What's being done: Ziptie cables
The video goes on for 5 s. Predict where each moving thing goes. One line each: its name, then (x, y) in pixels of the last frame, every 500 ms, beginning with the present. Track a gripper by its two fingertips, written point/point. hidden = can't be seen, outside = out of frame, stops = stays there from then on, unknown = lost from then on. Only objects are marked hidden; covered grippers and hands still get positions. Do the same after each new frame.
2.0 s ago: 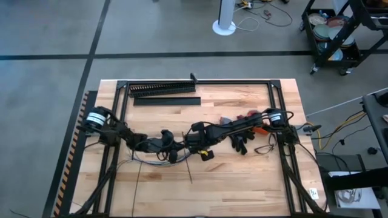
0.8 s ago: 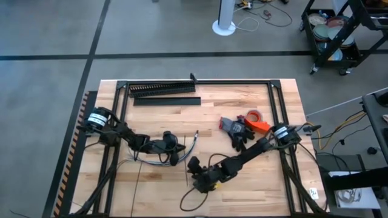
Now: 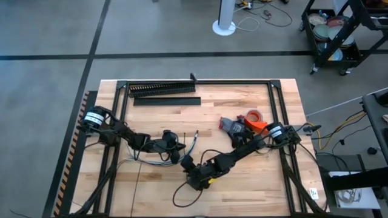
right gripper: (183, 171)/(186, 174) (184, 171)/(187, 175) (184, 172)/(186, 176) (184, 173)/(186, 176) (186, 176)/(188, 179) (187, 176)/(190, 180) (182, 175)/(185, 179) (182, 179)/(185, 183) (183, 179)/(187, 183) (183, 173)/(187, 179) (187, 170)/(189, 176)

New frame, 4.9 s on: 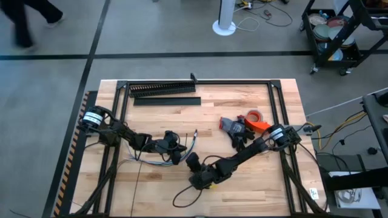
right gripper: (187, 170)/(189, 176) (190, 169)/(191, 175) (185, 169)/(187, 173) (183, 184)/(186, 186) (188, 178)/(190, 180) (192, 171)/(194, 173) (198, 168)/(199, 170) (203, 165)/(205, 167) (205, 166)/(207, 168) (197, 170)/(199, 174) (185, 173)/(188, 177)

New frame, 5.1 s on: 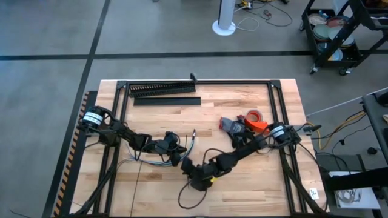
black zip tie: (186, 161) (186, 162) (185, 163) (185, 162) (186, 161) (189, 158) (190, 160) (191, 159) (191, 163) (190, 169) (190, 172)
bundle of cables: (164, 162) (164, 162) (164, 162) (164, 162) (165, 163) (168, 164) (168, 165) (170, 165) (172, 167) stops
left gripper: (187, 149)/(187, 150) (187, 149)/(187, 150) (187, 150)/(187, 151) (188, 149)/(188, 151) (189, 148)/(189, 149) (190, 147)/(190, 148) (190, 148)/(190, 149) (192, 148)/(192, 149) (193, 151)/(193, 152) (192, 155)/(192, 156) (192, 157)/(192, 159)
right gripper: (182, 173)/(187, 177) (181, 175)/(185, 179) (181, 175)/(184, 177) (179, 173)/(181, 175) (181, 174)/(183, 176) (189, 176)/(192, 179) (194, 172)/(199, 176) (194, 173)/(199, 177) (194, 167)/(197, 172) (194, 156)/(195, 162) (192, 151)/(193, 157)

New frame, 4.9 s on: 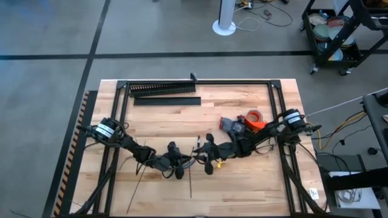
black zip tie: (190, 172) (190, 172) (190, 172) (188, 173) (188, 174) (188, 173) (186, 167) (185, 166) (184, 166) stops
left gripper: (192, 157)/(192, 159) (192, 157)/(192, 159) (192, 157)/(192, 159) (190, 157)/(190, 158) (188, 155)/(188, 156) (188, 152)/(188, 153) (186, 148)/(186, 149) stops
right gripper: (192, 151)/(193, 157) (193, 152)/(193, 156) (190, 151)/(190, 156) (186, 153)/(187, 156) (185, 154)/(185, 156) (186, 154)/(187, 157) (191, 156)/(193, 163) (186, 166)/(188, 173) (184, 171)/(186, 179) (181, 176)/(184, 183) (182, 173)/(184, 181)

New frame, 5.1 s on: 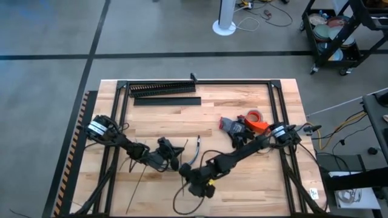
black zip tie: (182, 167) (181, 164) (182, 165) (182, 167) (186, 168) (190, 171) (192, 167) (194, 164) (196, 162) stops
left gripper: (184, 148)/(184, 149) (183, 146)/(183, 148) (182, 150)/(182, 152) (184, 157)/(184, 159) (185, 159)/(185, 160) (184, 160)/(184, 161) (181, 157)/(181, 159) (176, 156)/(176, 159) (170, 156)/(170, 159) (164, 158)/(164, 165) (164, 160)/(163, 167)
right gripper: (182, 173)/(184, 181) (182, 176)/(183, 183) (182, 176)/(183, 181) (192, 172)/(192, 174) (195, 168)/(196, 169) (196, 170)/(197, 171) (188, 171)/(188, 173) (190, 168)/(191, 170) (193, 165)/(193, 167) (178, 161)/(179, 163) (174, 160)/(174, 162)

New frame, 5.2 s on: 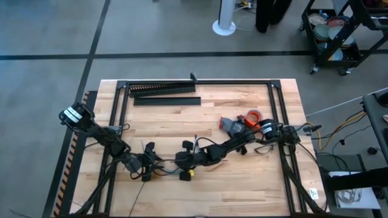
left gripper: (164, 160)/(164, 167) (165, 160)/(164, 167) (165, 160)/(166, 166) (167, 159)/(167, 165) (171, 158)/(170, 163) (171, 157)/(171, 162) (171, 155)/(171, 160) stops

